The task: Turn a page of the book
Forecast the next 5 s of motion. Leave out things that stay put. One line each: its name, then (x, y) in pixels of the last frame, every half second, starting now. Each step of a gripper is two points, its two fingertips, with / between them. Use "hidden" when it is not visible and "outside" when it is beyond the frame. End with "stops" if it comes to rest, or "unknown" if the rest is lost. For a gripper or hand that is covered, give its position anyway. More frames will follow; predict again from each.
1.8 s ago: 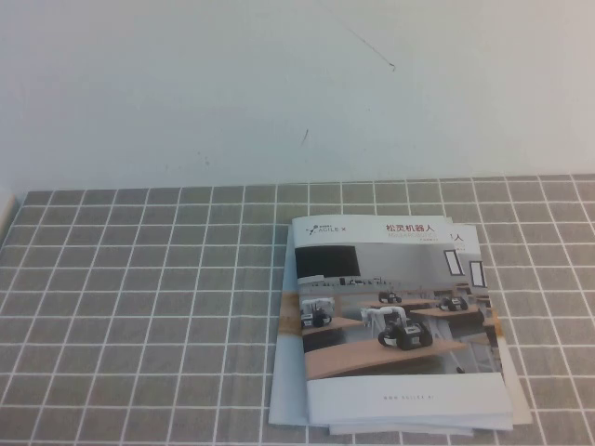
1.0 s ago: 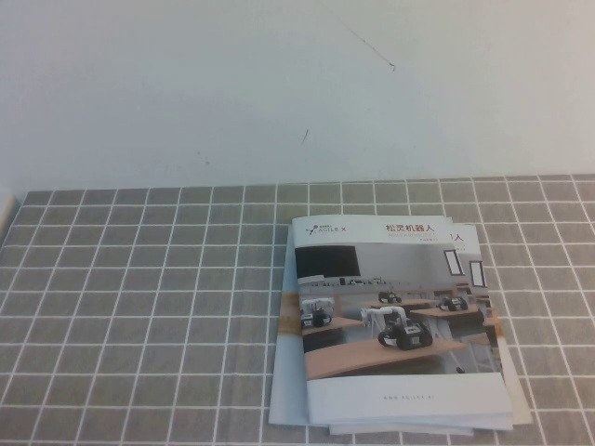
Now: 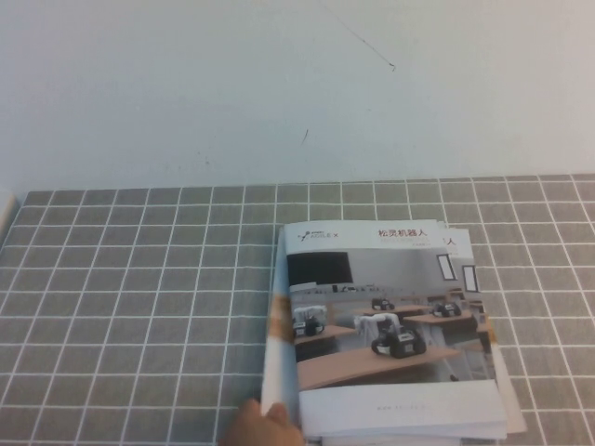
robotics brochure: (381, 328) (348, 341) (314, 354) stops
taped stack of booklets: (387, 334) (352, 348) (318, 361) stops
robot's left gripper: outside outside outside outside outside outside outside outside (3, 255)/(3, 255) (197, 307)/(197, 307) (239, 361)/(239, 361)
robot's right gripper: outside outside outside outside outside outside outside outside outside (592, 320)/(592, 320) (465, 346)/(465, 346)

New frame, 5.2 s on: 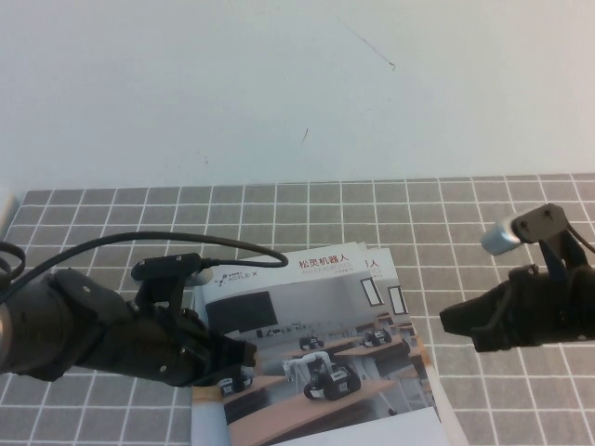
robot's left gripper: (234, 361)/(234, 361) (232, 369)/(232, 369) (231, 367)/(231, 367) (231, 354)/(231, 354) (234, 350)/(234, 350) (230, 347)/(230, 347) (230, 346)/(230, 346) (226, 354)/(226, 354) (206, 358)/(206, 358) (214, 368)/(214, 368) (216, 372)/(216, 372)
robot's right gripper: (445, 323)/(445, 323) (417, 349)/(432, 341) (402, 365)/(415, 359) (390, 354)/(402, 350) (391, 358)/(404, 357) (369, 340)/(378, 341) (383, 344)/(395, 344) (397, 354)/(412, 354) (392, 344)/(406, 343) stops

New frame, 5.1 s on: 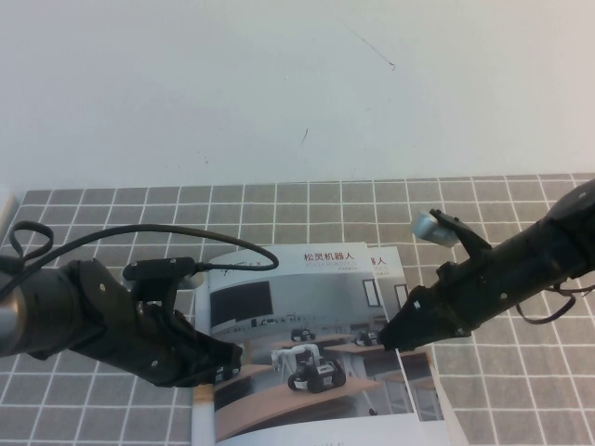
robotics brochure: (305, 348) (308, 346) (312, 345) (313, 343) (313, 342) (314, 343) (316, 343) (316, 343) (318, 342) (317, 340) (314, 338)
taped stack of booklets: (320, 360) (323, 358) (326, 356) (327, 356) stops
robot's left gripper: (217, 372)/(217, 372) (220, 371)/(220, 371) (234, 372)/(234, 372) (235, 371)/(235, 371) (235, 372)/(235, 372) (235, 371)/(235, 371) (236, 371)/(236, 371) stops
robot's right gripper: (384, 344)/(398, 344) (374, 348)/(388, 349) (343, 330)/(355, 332) (385, 353)/(402, 351) (388, 349)/(406, 347) (359, 327)/(376, 328) (383, 343)/(399, 341) (390, 345)/(407, 342) (372, 333)/(387, 332) (397, 340)/(413, 338) (385, 344)/(400, 343)

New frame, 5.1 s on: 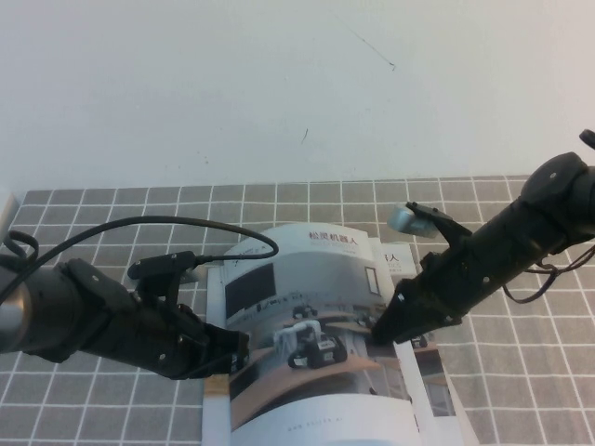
robotics brochure: (313, 337) (312, 329) (314, 325) (316, 331) (317, 337) (315, 339) (310, 336) (303, 336) (285, 331) (262, 322) (251, 328)
robot's left gripper: (238, 367)/(238, 367) (239, 366)/(239, 366) (239, 366)/(239, 366) (231, 292)/(231, 292) (187, 339)/(187, 339) (247, 400)/(247, 400) (273, 386)/(273, 386) (258, 378)/(258, 378) (215, 354)/(215, 354) (187, 343)/(187, 343) (194, 399)/(194, 399)
robot's right gripper: (377, 339)/(392, 337) (347, 315)/(359, 317) (324, 252)/(333, 257) (292, 230)/(300, 234) (232, 230)/(240, 230) (198, 248)/(209, 246) (191, 246)/(204, 243) (187, 243)/(198, 240) (270, 271)/(280, 264) (286, 373)/(286, 373) (298, 376)/(298, 375)

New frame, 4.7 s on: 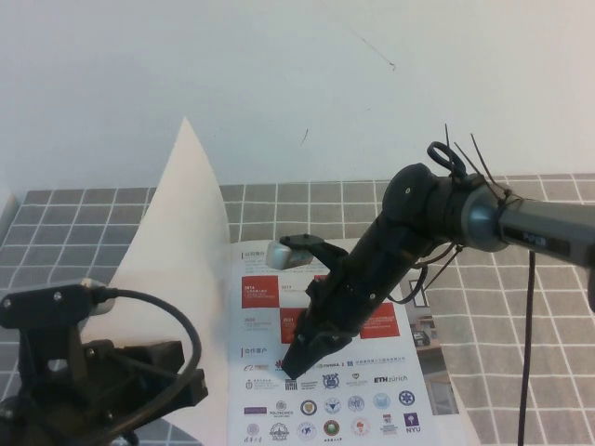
robotics brochure: (261, 321) (244, 333) (245, 335) (236, 323) (233, 328) (230, 325) stops
robot's left gripper: (188, 352)/(188, 352) (196, 438)/(196, 438) (204, 434)/(204, 434) (185, 294)/(185, 294) (120, 258)/(120, 258) (194, 431)/(194, 431) (13, 315)/(13, 315) (44, 323)/(44, 323) (43, 322)/(43, 322) outside outside
robot's right gripper: (292, 375)/(292, 375) (304, 370)/(304, 370) (308, 325)/(308, 325) (393, 165)/(393, 165) (561, 106)/(561, 105) outside outside outside stops

